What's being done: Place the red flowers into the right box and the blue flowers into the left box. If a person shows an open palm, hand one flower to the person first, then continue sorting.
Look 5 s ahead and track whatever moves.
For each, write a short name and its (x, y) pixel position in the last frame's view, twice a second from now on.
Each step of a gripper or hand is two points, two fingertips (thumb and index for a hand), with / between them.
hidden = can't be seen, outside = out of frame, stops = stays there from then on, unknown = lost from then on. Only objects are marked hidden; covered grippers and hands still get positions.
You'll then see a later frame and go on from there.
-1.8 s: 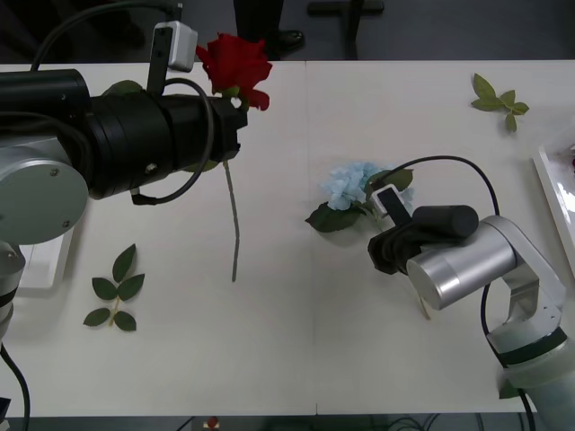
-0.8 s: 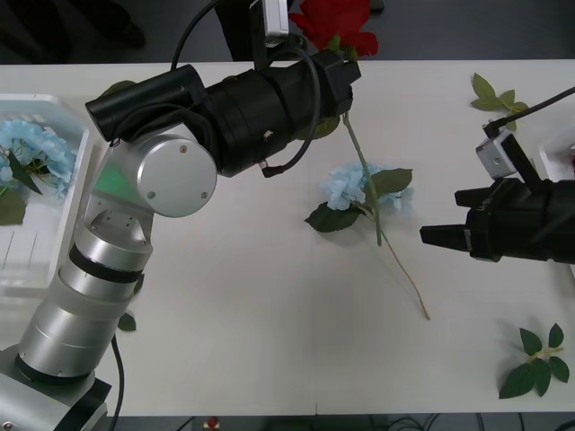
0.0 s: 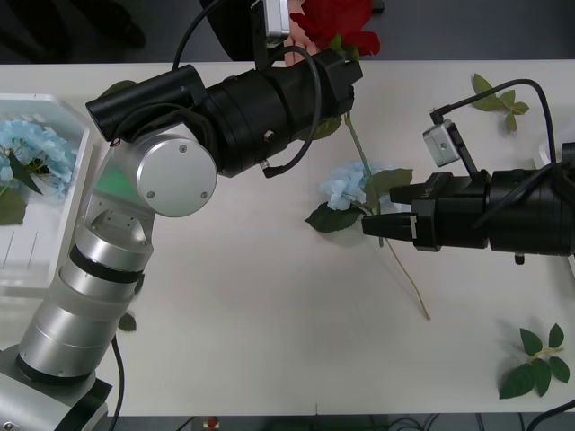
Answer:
blue hydrangea: (368, 219) (368, 219) (368, 219) (368, 219) (368, 219) (368, 219) (368, 219) (367, 219) (387, 180) (420, 91) (445, 31)
human hand: (318, 54)/(307, 76) (331, 112)/(311, 148) (340, 115)/(314, 148) (343, 118)/(312, 151) (346, 121)/(309, 155) (346, 123)/(308, 155) (345, 124)/(307, 155) (346, 123)/(308, 155) (343, 120)/(307, 152) (341, 116)/(315, 149) (377, 108)/(392, 128)
robot's right gripper: (363, 221)/(387, 195) (361, 215)/(372, 203) (365, 223)/(383, 203) (426, 238)/(461, 216) (413, 250)/(456, 227) (376, 252)/(418, 235) (365, 259)/(405, 241) (374, 243)/(381, 240) (391, 215)/(391, 215) (423, 107)/(423, 107) (432, 11)/(432, 11)

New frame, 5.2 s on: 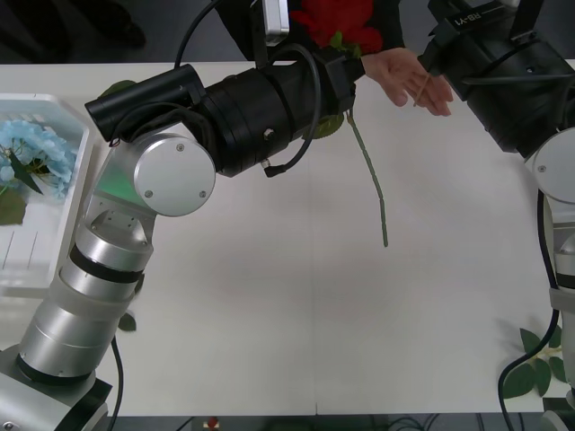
red rose: (346, 99) (346, 99) (346, 99) (346, 99) (346, 99) (346, 99) (346, 100) (358, 93) (478, 104) (573, 112) hidden
blue hydrangea: (454, 18) (445, 18) (422, 18) hidden hidden hidden hidden hidden hidden hidden hidden
human hand: (401, 104)/(438, 114) (418, 90)/(422, 122) (396, 87)/(400, 116) outside outside outside outside outside outside outside outside
robot's left gripper: (359, 62)/(358, 63) (359, 62)/(358, 63) (359, 62)/(358, 63) (359, 62)/(358, 63) (359, 62)/(359, 63) (360, 62)/(359, 63) (360, 62)/(359, 62) (375, 54)/(346, 68) (304, 92)/(266, 103) (184, 145)/(150, 126) (131, 169)/(121, 120)
robot's right gripper: outside outside (390, 28)/(448, 3) (421, 138)/(454, 110) (403, 202)/(419, 188) (351, 216)/(368, 206) (355, 206)/(356, 205) (364, 199)/(364, 199) (467, 188)/(467, 188) outside outside

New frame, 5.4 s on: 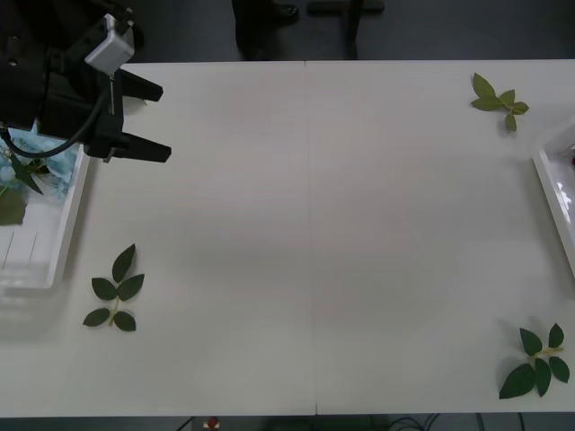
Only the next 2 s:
robot's left gripper: (168, 151)/(161, 97) (203, 179)/(201, 117) (203, 185)/(201, 123) (202, 183)/(199, 122) (198, 175)/(192, 114)
robot's right gripper: outside outside outside (524, 228)/(545, 175) (482, 218)/(492, 160)

